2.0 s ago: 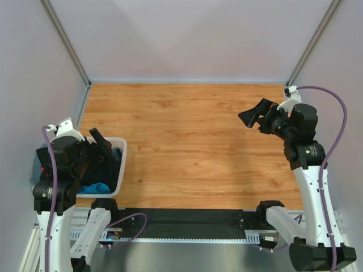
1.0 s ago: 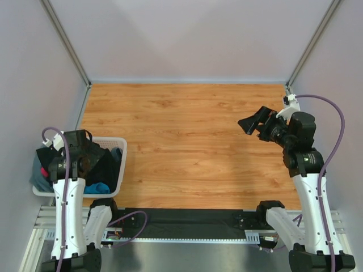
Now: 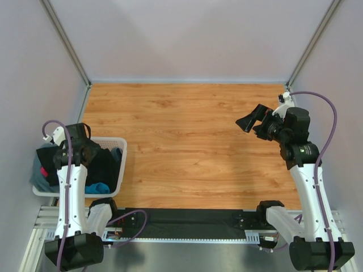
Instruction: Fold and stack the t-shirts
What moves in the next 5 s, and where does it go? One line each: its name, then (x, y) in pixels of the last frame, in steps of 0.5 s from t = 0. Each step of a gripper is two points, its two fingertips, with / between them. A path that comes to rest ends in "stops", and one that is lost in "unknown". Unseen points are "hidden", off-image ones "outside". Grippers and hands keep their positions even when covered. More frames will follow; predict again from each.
black t-shirt: (83, 167) (85, 159) (104, 144) (145, 133) (168, 134) (172, 145) (175, 153) (175, 153) (180, 151) (186, 150) (193, 142)
robot's left gripper: (85, 161)/(94, 150) (83, 145)/(83, 145) (75, 77)/(75, 77) (167, 70)/(167, 70) (234, 113)/(234, 113) (222, 127)/(240, 136) (134, 139)/(155, 134) (112, 164)/(132, 154) (123, 155)/(123, 155) (166, 129)/(166, 129) (165, 130)/(165, 130)
robot's right gripper: (237, 121)/(253, 127) (239, 122)/(255, 128) (242, 120)/(259, 128) (264, 122)/(282, 136) (284, 127)/(303, 144) (280, 130)/(299, 146) (237, 129)/(256, 136) (223, 134)/(243, 139) (225, 135)/(245, 141) (222, 146)/(239, 152) (233, 148)/(233, 148)

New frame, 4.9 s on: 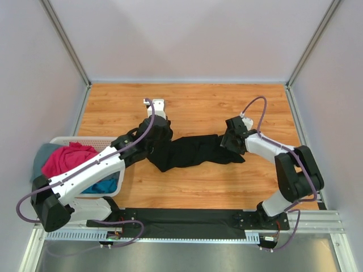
black t-shirt: (190, 148) (201, 122) (207, 123) (211, 135) (213, 141) (214, 141) (214, 142) (216, 144) (216, 149) (216, 152) (216, 152)
robot's left gripper: (168, 129)/(168, 129) (154, 107)/(154, 107) (161, 82)/(161, 82) (157, 156)/(158, 155) (146, 139)/(165, 138) (152, 139)/(169, 139) (163, 146)/(163, 146) (164, 147)/(164, 147) (172, 183)/(183, 191) (153, 154)/(172, 155) (141, 165)/(157, 154)
robot's right gripper: (225, 146)/(236, 150) (255, 114)/(255, 114) (282, 101)/(282, 101) (260, 152)/(272, 160) (254, 137)/(269, 145) (251, 145)/(265, 152) (250, 146)/(262, 153) (250, 144)/(261, 151) (249, 144)/(260, 151) (248, 144)/(260, 151) (246, 146)/(258, 153)

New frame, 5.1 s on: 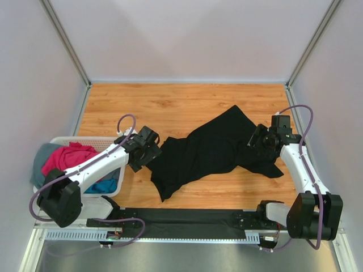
black t-shirt: (216, 152) (216, 152) (216, 152) (216, 152) (208, 150) (205, 135) (207, 134) (208, 141) (205, 146) stops
robot's left gripper: (142, 166)/(157, 154) (142, 167)/(153, 155) (146, 164)/(154, 155) (149, 159)/(149, 159) (157, 125)/(157, 125) (165, 78)/(165, 78) (159, 104)/(159, 104) (164, 165)/(164, 165) (179, 187)/(179, 187) (190, 191)/(190, 191) (191, 191)/(191, 191)
robot's right gripper: (246, 146)/(258, 153) (246, 147)/(258, 154) (247, 149)/(258, 155) (247, 149)/(258, 156) (246, 149)/(258, 156) (246, 147)/(257, 154) (246, 145)/(257, 153) (244, 146)/(255, 154) (243, 146)/(254, 153) (223, 129)/(234, 135) (205, 123)/(215, 127)

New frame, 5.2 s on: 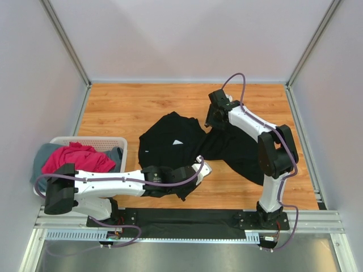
black t-shirt: (203, 148) (202, 150) (195, 156) (195, 163) (195, 163) (195, 163) (186, 154) (177, 146) (172, 141) stops
robot's left gripper: (191, 190)/(191, 190) (186, 184)/(186, 184) (183, 185)/(183, 185) (171, 161)/(187, 174) (173, 122)/(188, 123) (196, 131)/(197, 131) (187, 127)/(187, 127) (166, 115)/(166, 115) (163, 114)/(163, 113) stops
robot's right gripper: (208, 127)/(216, 129) (225, 126)/(225, 126) (250, 164)/(250, 164) (245, 189)/(245, 189) (244, 188)/(244, 188) (244, 184)/(245, 184) (245, 172)/(246, 173) (241, 148)/(241, 148) (229, 134)/(238, 136) (222, 115)/(229, 115) (223, 117)/(229, 117)

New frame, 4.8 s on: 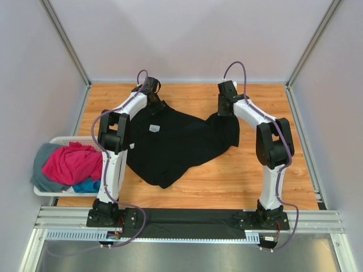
black t-shirt: (172, 141) (172, 141) (172, 141) (172, 141) (173, 140) (173, 140) (175, 141) (180, 147) (177, 149) (178, 149) (181, 150)
robot's left gripper: (162, 114)/(162, 113) (162, 114)/(162, 114) (162, 114)/(162, 114) (162, 114)/(162, 114) (161, 115)/(161, 115) (160, 115)/(161, 115) (160, 115)/(160, 115) (158, 115)/(158, 115) (154, 115)/(154, 115) (144, 111)/(144, 111) (162, 99)/(169, 97)
robot's right gripper: (223, 114)/(230, 114) (227, 118)/(227, 118) (233, 117)/(238, 117) (222, 121)/(230, 120) (225, 119)/(230, 118) (235, 121)/(235, 121) (256, 132)/(256, 132) (277, 143)/(277, 143) (270, 165)/(270, 165) (262, 179)/(263, 180) (251, 129)/(262, 137)

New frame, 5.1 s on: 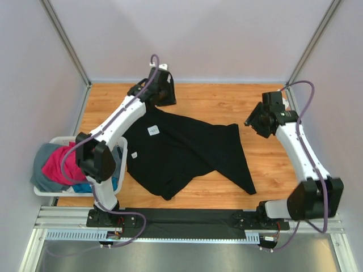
black t-shirt: (181, 150) (181, 150) (182, 150) (197, 154) (198, 155) (197, 157) (194, 159) (191, 161) stops
robot's left gripper: (168, 102)/(175, 101) (161, 167)/(168, 168) (174, 175)/(180, 179) (184, 189)/(184, 189) (181, 193)/(181, 193) (186, 141)/(195, 145) (200, 134)/(212, 140) (211, 144)/(222, 151) (192, 144)/(203, 147) (187, 147)/(198, 150) (184, 146)/(195, 150)
robot's right gripper: (247, 125)/(257, 132) (226, 130)/(233, 133) (233, 134)/(233, 134) (253, 140)/(253, 140) (256, 142)/(256, 142) (251, 159)/(251, 159) (243, 172)/(243, 172) (240, 172)/(240, 172) (223, 185)/(232, 188) (232, 161)/(247, 169) (236, 173)/(248, 180)

